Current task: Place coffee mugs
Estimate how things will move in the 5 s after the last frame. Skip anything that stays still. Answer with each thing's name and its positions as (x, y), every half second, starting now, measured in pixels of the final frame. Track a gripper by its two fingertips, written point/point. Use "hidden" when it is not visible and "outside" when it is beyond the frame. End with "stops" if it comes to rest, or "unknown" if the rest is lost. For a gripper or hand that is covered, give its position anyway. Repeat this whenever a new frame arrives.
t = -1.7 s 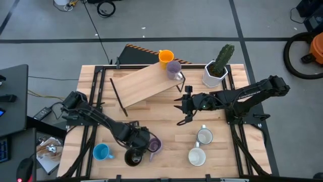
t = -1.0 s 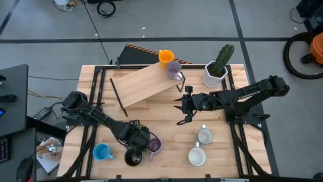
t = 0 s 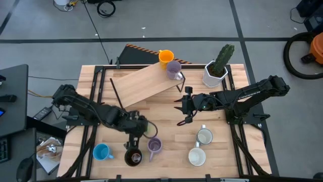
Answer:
green mug with white handle: (144, 129) (143, 97) hidden hidden hidden hidden (146, 73) stops
robot's left gripper: (142, 132)/(142, 132) (142, 97)/(142, 97) (148, 80)/(148, 80) (149, 78)/(149, 78) (150, 76)/(152, 79) (152, 74)/(154, 79) (138, 64)/(139, 71) (132, 72)/(134, 77) (133, 73)/(135, 78) (140, 80)/(142, 85) (143, 83)/(144, 89)

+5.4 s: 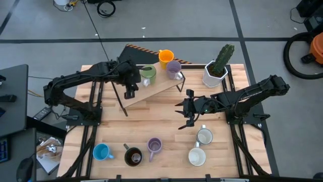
green mug with white handle: (148, 75) (148, 75) (148, 75) (148, 75) (147, 74) (147, 73) (149, 72) (152, 73) (155, 74) stops
robot's left gripper: (138, 82)/(139, 88) (145, 74)/(144, 79) (143, 73)/(142, 78) (143, 75)/(142, 80) (145, 76)/(144, 78) (145, 77)/(145, 77) (149, 77)/(149, 77) (150, 78)/(150, 78) (154, 79)/(154, 79) stops

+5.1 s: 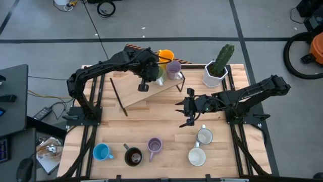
green mug with white handle: (157, 75) (154, 76) (151, 76) (153, 76) (152, 76) (152, 76) (152, 76) (150, 76) stops
robot's left gripper: (154, 80)/(154, 80) (150, 80)/(150, 80) (149, 81)/(149, 81) (150, 77)/(149, 80) (161, 83)/(160, 87) (162, 85)/(161, 89) (155, 89)/(154, 93) (146, 89)/(146, 93) (142, 87)/(143, 91) (140, 85)/(141, 89) (135, 85)/(136, 88)
robot's right gripper: (175, 110)/(175, 105) (175, 110)/(175, 105) (175, 110)/(175, 105) (175, 110)/(175, 105) (176, 110)/(176, 106) (182, 109)/(182, 104) stops

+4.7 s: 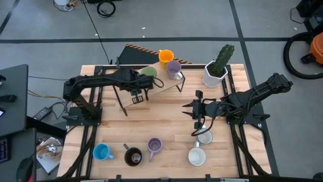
robot's left gripper: (136, 85)/(137, 89) (137, 82)/(139, 85) (151, 75)/(152, 80) (155, 72)/(157, 77) (154, 75)/(156, 79) (153, 79)/(153, 80) (149, 83)/(148, 83) (147, 82)/(147, 83) (147, 80)/(146, 84) (152, 77)/(152, 82) (154, 74)/(156, 78)

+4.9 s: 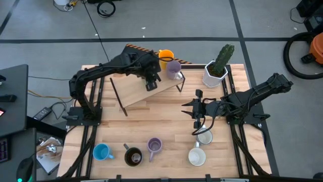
green mug with white handle: hidden hidden hidden (148, 71) (148, 70) (149, 69) (150, 63) stops
robot's left gripper: (155, 73)/(156, 78) (154, 74)/(155, 78) (153, 77)/(153, 77) (149, 76)/(149, 76) (146, 74)/(146, 75) (148, 72)/(148, 73) (148, 70)/(148, 70) (150, 67)/(150, 67) stops

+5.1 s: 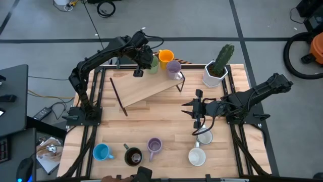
white mug with dark rim: (204, 135) (204, 135) (204, 135) (204, 135) (204, 135) (204, 135) (204, 135) (204, 135) (202, 135) (195, 130) (182, 118)
robot's left gripper: (151, 67)/(151, 69) (151, 65)/(150, 69) (148, 76)/(147, 81) (141, 108)/(140, 111) (139, 125)/(138, 129) (142, 118)/(141, 121) (145, 108)/(144, 111) stops
robot's right gripper: (181, 110)/(182, 105) (181, 110)/(182, 105) (181, 112)/(182, 107) (182, 117)/(182, 112) (176, 126)/(175, 121) (192, 126)/(193, 122) (197, 141)/(199, 137) (197, 141)/(199, 137) (199, 137)/(199, 136) (196, 130)/(196, 129) (184, 122)/(184, 121)

